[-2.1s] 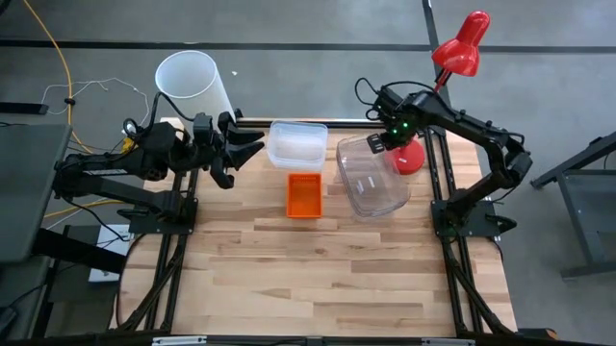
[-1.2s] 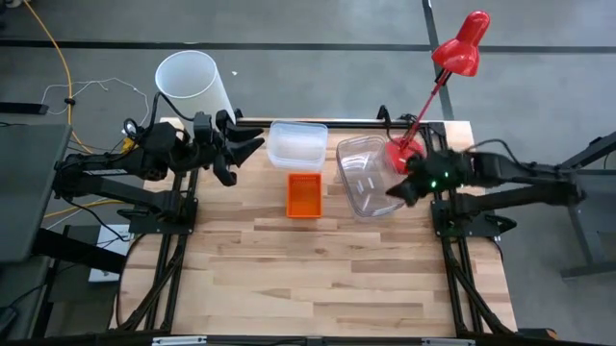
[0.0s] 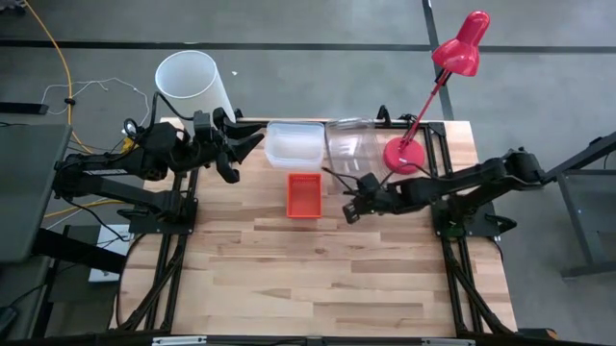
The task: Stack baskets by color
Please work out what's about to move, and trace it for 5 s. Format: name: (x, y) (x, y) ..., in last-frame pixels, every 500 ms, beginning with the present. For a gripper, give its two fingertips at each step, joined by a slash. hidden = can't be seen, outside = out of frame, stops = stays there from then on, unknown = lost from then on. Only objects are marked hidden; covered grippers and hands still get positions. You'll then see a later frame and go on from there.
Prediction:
clear plastic container: (353, 156) (353, 145) stops
robot's left gripper: (262, 125)/(263, 133) (263, 128)/(265, 136) (263, 128)/(265, 136) (264, 130)/(266, 138) (268, 152)/(269, 155) (250, 169)/(250, 169) (239, 177)/(239, 177) (243, 186)/(243, 186) stops
robot's right gripper: (352, 202)/(352, 202) (340, 184)/(340, 184) (334, 171)/(334, 171) (332, 162)/(332, 162) (354, 153)/(354, 153) (354, 159)/(354, 159) (353, 160)/(353, 160) (361, 171)/(361, 171) (389, 179)/(389, 179) (395, 190)/(395, 190) (392, 188)/(392, 188)

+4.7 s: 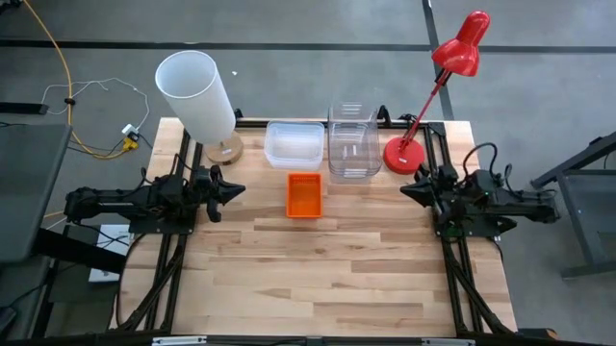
robot's right gripper: (400, 190)/(400, 190) (389, 183)/(389, 183) (386, 189)/(386, 189) stops

